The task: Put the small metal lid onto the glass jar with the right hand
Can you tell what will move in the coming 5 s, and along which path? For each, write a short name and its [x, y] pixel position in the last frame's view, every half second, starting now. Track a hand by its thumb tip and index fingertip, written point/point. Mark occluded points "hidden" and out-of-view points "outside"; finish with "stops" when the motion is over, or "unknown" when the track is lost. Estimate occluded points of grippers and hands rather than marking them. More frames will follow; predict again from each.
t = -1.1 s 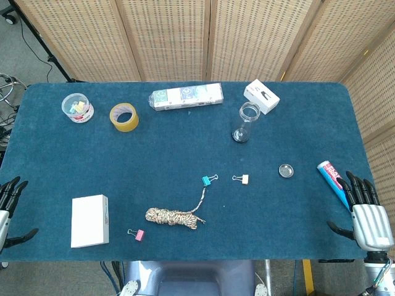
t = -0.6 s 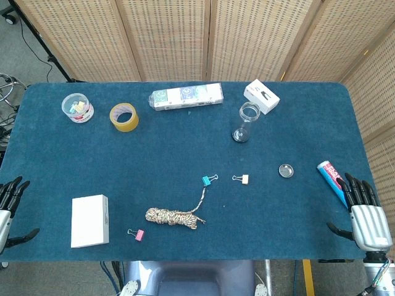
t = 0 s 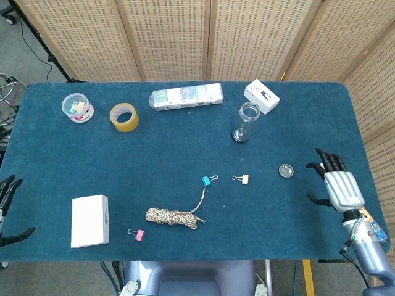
small round metal lid: [286, 171] [286, 171] [286, 171] [286, 171] [286, 171] [286, 171] [286, 171] [286, 171] [286, 170] [287, 166] [292, 151]
right robot hand: [308, 195]/[306, 166] [294, 181]/[292, 163] [288, 177]/[286, 163] [286, 175]/[284, 165] [285, 175]/[284, 166] [285, 174]/[285, 166] [285, 173]/[286, 168] [284, 173]/[286, 167] [285, 171]/[286, 166] [288, 167]/[288, 163] [293, 152]/[293, 148]

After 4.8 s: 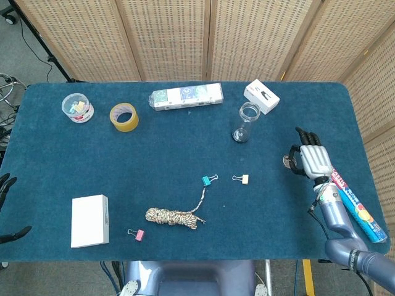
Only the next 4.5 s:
small round metal lid: [289, 162] [291, 135] [278, 110] [260, 102] [249, 104] [251, 109] stops
left robot hand: [31, 227]/[17, 178] [30, 228]/[16, 179] [29, 226]/[15, 178] [28, 223]/[12, 175] [27, 223]/[9, 174] [27, 223]/[11, 175] [27, 223]/[10, 174] [27, 223]/[9, 174] [27, 224]/[11, 175] [27, 225]/[13, 176]
right robot hand: [291, 163]/[291, 158] [292, 136]/[292, 132] [279, 110]/[279, 106] [259, 103]/[259, 98] [248, 104]/[248, 99] [252, 108]/[252, 103] [253, 109]/[253, 104] [254, 107]/[252, 103] [259, 105]/[254, 98] [300, 138]/[302, 100]

